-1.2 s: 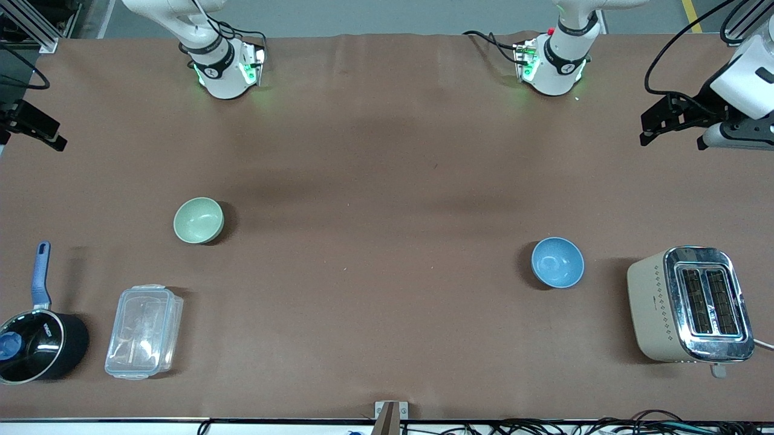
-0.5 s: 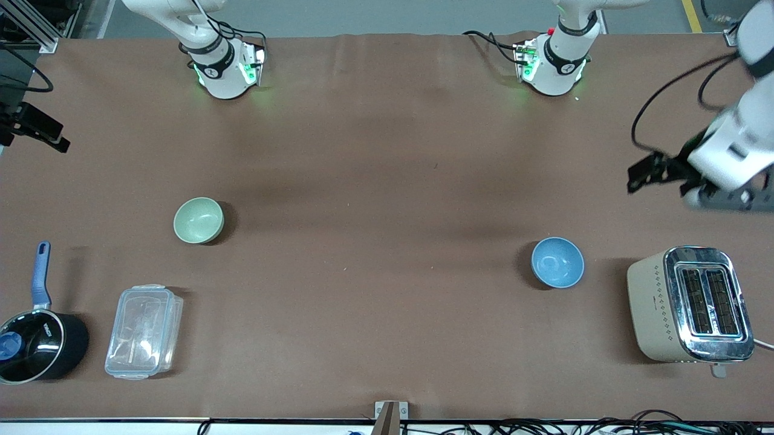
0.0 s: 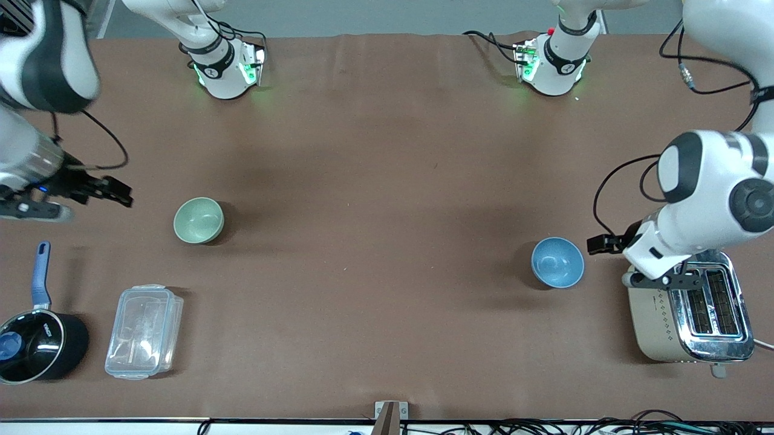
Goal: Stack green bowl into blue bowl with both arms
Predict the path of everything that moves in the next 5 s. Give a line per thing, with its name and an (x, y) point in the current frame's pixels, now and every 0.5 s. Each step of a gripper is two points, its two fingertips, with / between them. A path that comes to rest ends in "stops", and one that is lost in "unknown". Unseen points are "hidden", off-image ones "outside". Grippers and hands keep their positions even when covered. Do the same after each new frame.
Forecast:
green bowl: (198, 220) (198, 220) (198, 220) (198, 221) (193, 222) (204, 222) (263, 221) (327, 217) (352, 216) (371, 217) (370, 222)
blue bowl: (558, 262) (558, 262) (557, 262) (503, 258) (429, 245) (376, 225) (370, 225) (370, 225) (370, 225) (370, 225) hidden
robot's left gripper: (592, 251)/(632, 253) (570, 271)/(604, 271) (564, 269)/(583, 269) (547, 275)/(549, 275) (439, 241)/(441, 241) (391, 227)/(393, 227) (390, 244)/(413, 246) (532, 245)/(575, 244) (638, 208)/(688, 209) (666, 168)/(722, 166) (650, 139)/(706, 138)
robot's right gripper: (90, 202)/(130, 204) (154, 220)/(186, 222) (162, 220)/(191, 221) (176, 221)/(181, 221) (167, 221)/(169, 221) (172, 219)/(174, 220) (234, 214)/(236, 214) (304, 206)/(306, 207) (344, 204)/(345, 205) (351, 204)/(353, 205) (351, 210)/(354, 212)

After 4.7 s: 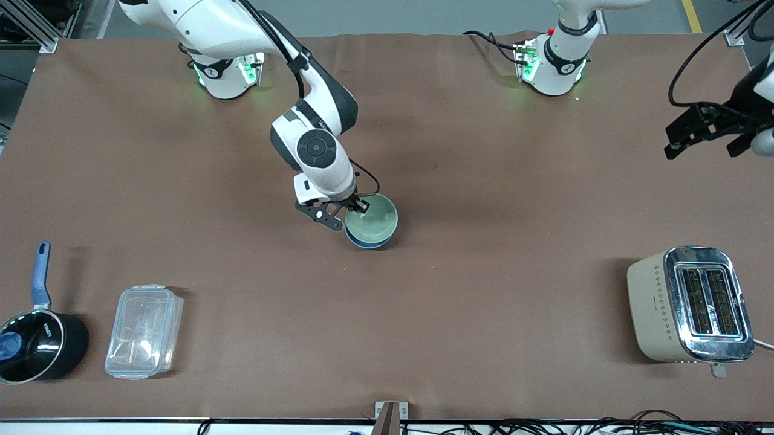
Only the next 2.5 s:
robot's left gripper: (670, 156)/(727, 153) (646, 139)/(701, 138) (639, 145)/(693, 145) stops
robot's right gripper: (350, 206)/(352, 207) (349, 211)/(355, 214) (295, 205)/(324, 221) (165, 194)/(209, 206) (29, 156)/(82, 163) outside/(46, 153)

